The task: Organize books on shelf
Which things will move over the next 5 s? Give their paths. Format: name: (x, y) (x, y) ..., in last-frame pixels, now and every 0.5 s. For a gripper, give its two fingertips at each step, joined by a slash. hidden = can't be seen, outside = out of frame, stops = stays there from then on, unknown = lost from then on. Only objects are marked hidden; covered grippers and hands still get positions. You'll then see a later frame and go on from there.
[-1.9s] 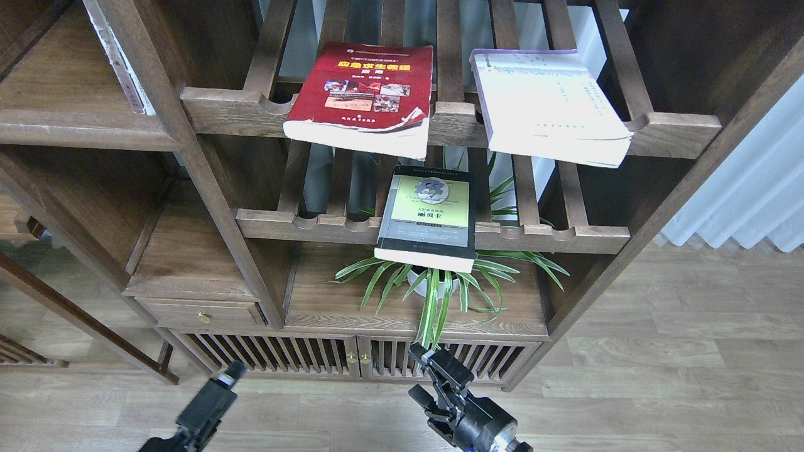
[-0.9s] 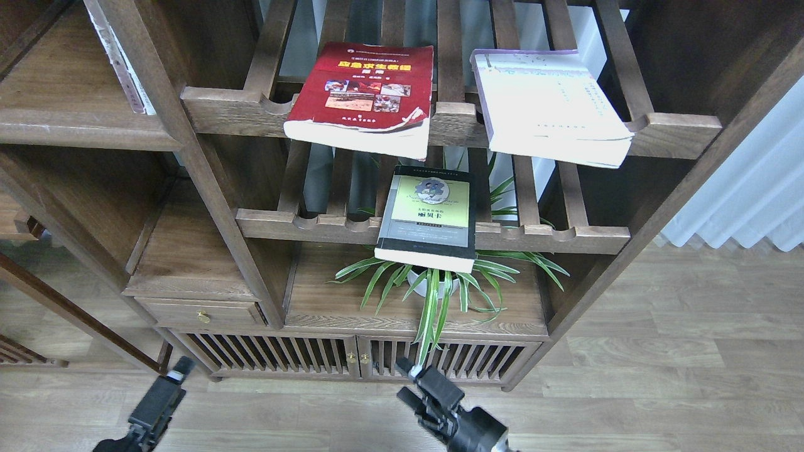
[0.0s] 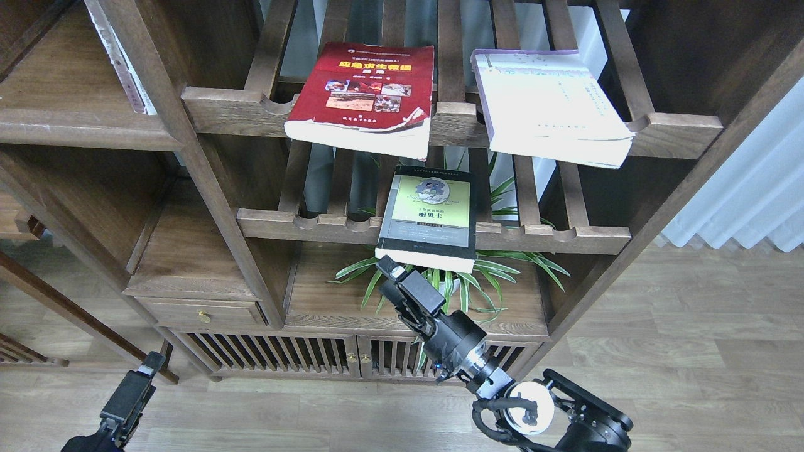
green and black book: (427, 217) (427, 217) (428, 215) (418, 229) (365, 316) (326, 363) (320, 379) (324, 384) (283, 376) (220, 353) (119, 286)
robot's left gripper: (138, 352)/(194, 378) (129, 346)/(186, 371) (115, 340)/(173, 365) (106, 342)/(163, 366) (132, 335)/(186, 360) (213, 343)/(262, 371) (264, 332)/(306, 355) (296, 343)/(313, 354) (283, 358)/(290, 363) (258, 334)/(263, 337) (83, 263)/(92, 267)
robot's right gripper: (404, 254)/(362, 291) (436, 226)/(396, 250) (427, 232)/(417, 238) (422, 250)/(419, 251) (367, 339)/(364, 342) (332, 396)/(330, 400) (328, 407)/(326, 413) (329, 417)/(326, 423) (336, 404)/(332, 411) (353, 376)/(326, 434) (356, 373)/(329, 430)

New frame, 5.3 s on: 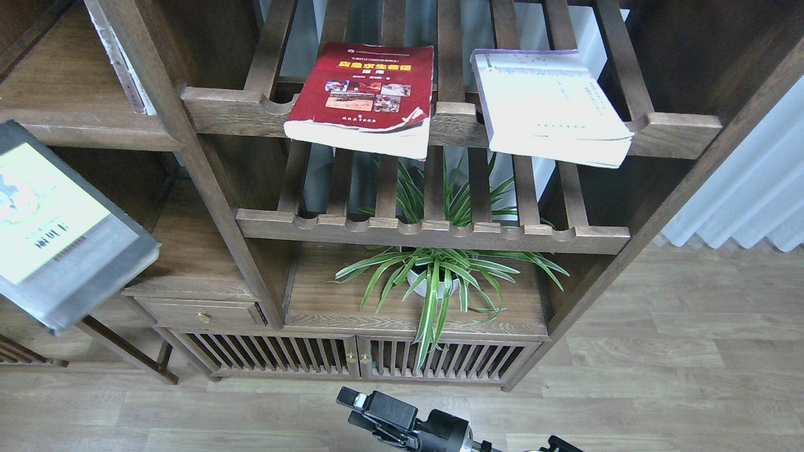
green and black book: (45, 226) (8, 72) (6, 20) hidden (48, 20) (80, 43) (88, 53) stops
robot's left gripper: outside outside outside outside outside outside outside outside/(58, 167) outside/(65, 184) outside/(60, 181) outside/(51, 180)
robot's right gripper: (359, 377)/(332, 434) (359, 382)/(332, 439) (360, 387)/(333, 444) (359, 388)/(332, 445) (361, 383)/(334, 440) (397, 326)/(361, 369) (427, 274)/(381, 309) (471, 204)/(417, 233) (552, 117)/(487, 140) (590, 110)/(546, 123) (570, 125)/(567, 126)

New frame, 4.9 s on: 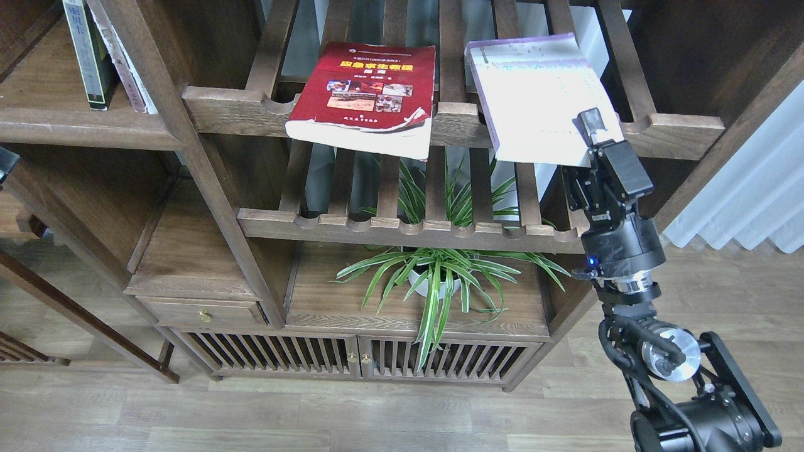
white and lavender book: (544, 100) (533, 128) (484, 218) (413, 309) (359, 364) (354, 374) (342, 373) hidden hidden hidden hidden
robot's left gripper: outside/(54, 180) outside/(76, 229) (100, 260)/(161, 291) (204, 315)/(254, 346) (269, 333)/(316, 363) (333, 337)/(348, 348) (320, 344)/(322, 346) (155, 266)/(158, 268) outside outside outside
robot's right gripper: (573, 114)/(570, 115) (539, 191)/(536, 192) (497, 264)/(495, 265) (439, 331)/(437, 333) (385, 389)/(383, 391) (374, 404)/(372, 407) (390, 393)/(361, 435) (401, 390)/(366, 442) stops

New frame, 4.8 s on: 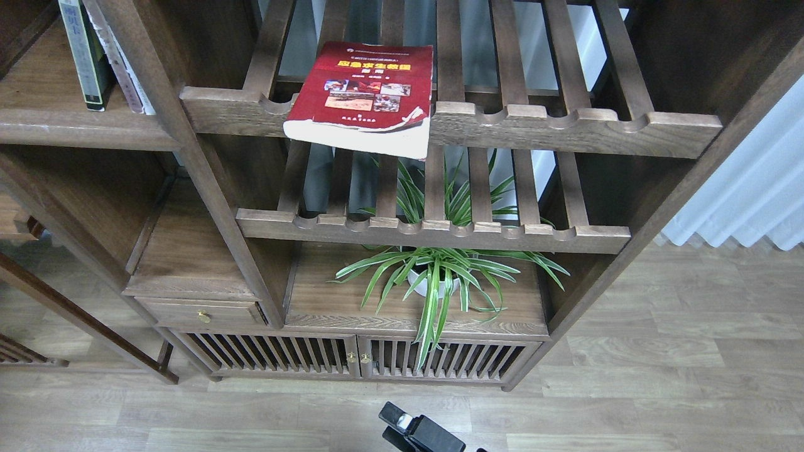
white and lavender book: hidden (25, 4) (34, 36) (40, 58) stops
red book: (361, 98) (361, 98) (361, 98) (361, 98) (361, 98) (361, 98) (361, 98) (362, 98) (370, 90) (385, 83) (391, 159)
robot's left gripper: outside outside outside outside outside/(78, 201) (13, 202)/(91, 238) (8, 203)/(87, 238) (7, 204)/(85, 239) (0, 202)/(80, 237) outside/(72, 237) (39, 242)/(116, 267)
robot's right gripper: (401, 393)/(366, 445) (402, 391)/(368, 442) (407, 383)/(372, 433) (410, 365)/(372, 410) (422, 309)/(382, 348) (388, 204)/(345, 255) (347, 151)/(301, 210) (363, 94)/(313, 146) (361, 88)/(338, 109) (363, 112)/(361, 115) (365, 191)/(362, 193)

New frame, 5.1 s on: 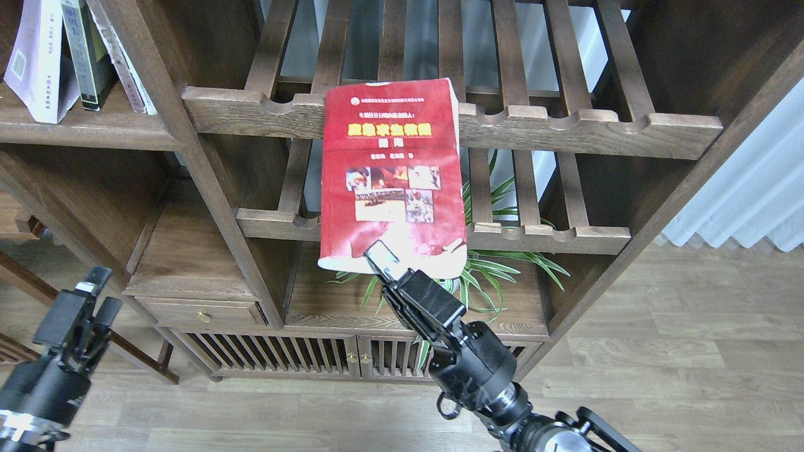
red book: (392, 178) (439, 264) (395, 327) (362, 350) (373, 358) (372, 362) (309, 338) (244, 313) (114, 212) (27, 110) hidden
robot's left gripper: (63, 254)/(136, 277) (188, 305)/(244, 335) (256, 304)/(308, 333) (301, 311)/(350, 341) (343, 319)/(370, 338) (358, 337)/(363, 341) (323, 352)/(327, 355) (257, 311)/(262, 315) (54, 174)/(62, 179) outside outside
robot's right gripper: (362, 215)/(359, 217) (421, 311)/(419, 313) (383, 375)/(381, 378) (352, 398)/(351, 401) (348, 418)/(347, 421) (348, 421)/(346, 424) (357, 402)/(346, 426) (376, 389)/outside stops

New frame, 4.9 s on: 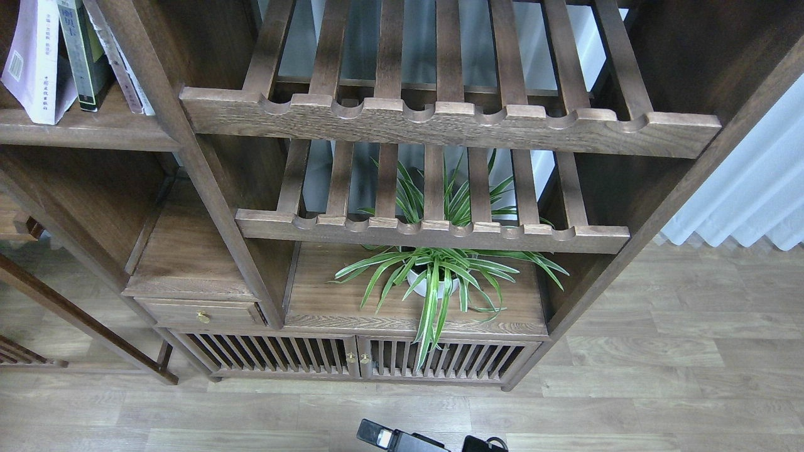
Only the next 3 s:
robot's right gripper: (379, 393)/outside (374, 391)/outside (373, 389)/outside (370, 383)/(343, 448) (373, 367)/(342, 429) (370, 340)/(333, 398) unknown

